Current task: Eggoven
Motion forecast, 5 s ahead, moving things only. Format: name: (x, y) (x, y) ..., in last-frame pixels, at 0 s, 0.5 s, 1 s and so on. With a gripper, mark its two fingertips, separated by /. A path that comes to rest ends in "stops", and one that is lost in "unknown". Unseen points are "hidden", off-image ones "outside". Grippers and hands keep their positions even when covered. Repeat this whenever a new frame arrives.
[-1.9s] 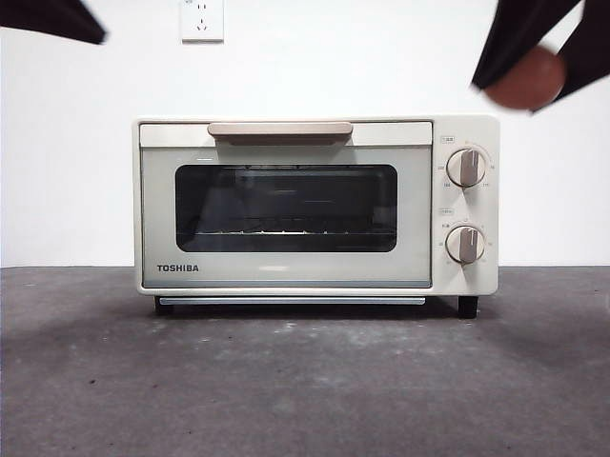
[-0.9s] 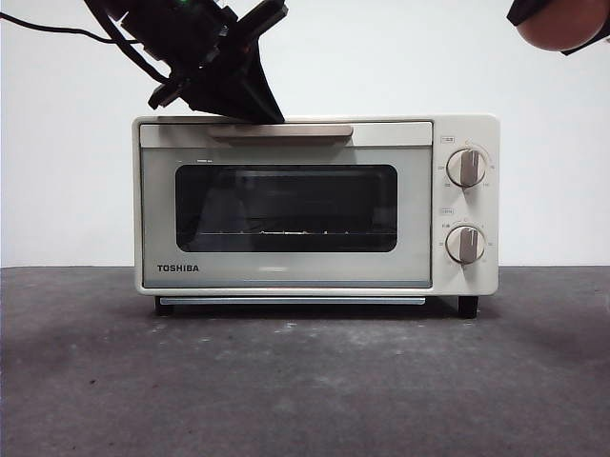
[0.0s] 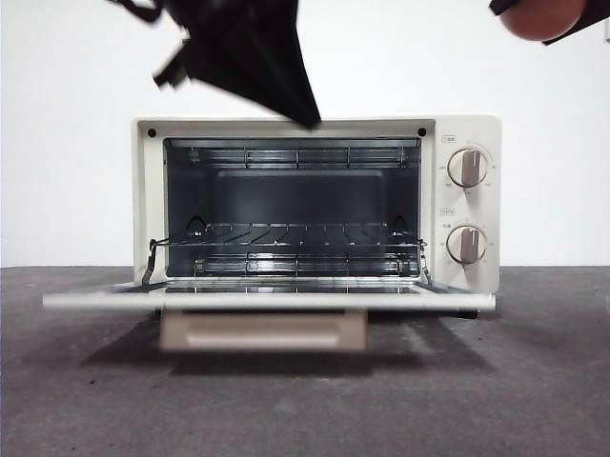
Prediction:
brown egg: (541, 9) (413, 126) (373, 208) (365, 212) (367, 222) (364, 224) (364, 224) (364, 224) (364, 224) (366, 223) (365, 211)
toaster oven door: (276, 299) (276, 307) (276, 307) (276, 307) (276, 307) (276, 307) (276, 307) (276, 307) (276, 307) (279, 305) (284, 252)
left gripper: (314, 129)/(320, 122) outside outside outside outside outside outside outside (75, 287)/(81, 281) (98, 333)/(104, 325) (129, 276)/(133, 269)
right gripper: (493, 10)/(546, 44) (375, 130)/(426, 151) (342, 214)/(389, 223) (336, 218)/(384, 227) (337, 228)/(386, 237) (334, 220)/(386, 234) (345, 150)/(394, 170) outside outside outside outside

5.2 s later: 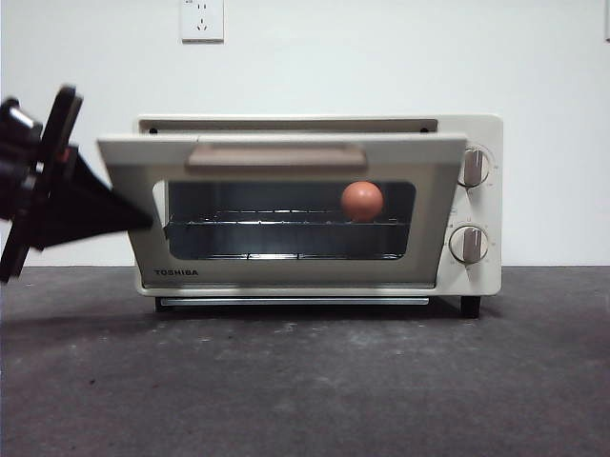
brown egg: (362, 202) (359, 211) stops
left gripper: (150, 227)/(152, 220) (150, 187)/(153, 181) (132, 140)/(134, 134) outside outside outside outside outside outside outside outside
right gripper: outside outside outside (531, 19)/(542, 30) (523, 21)/(535, 31) (510, 24)/(521, 33) stops

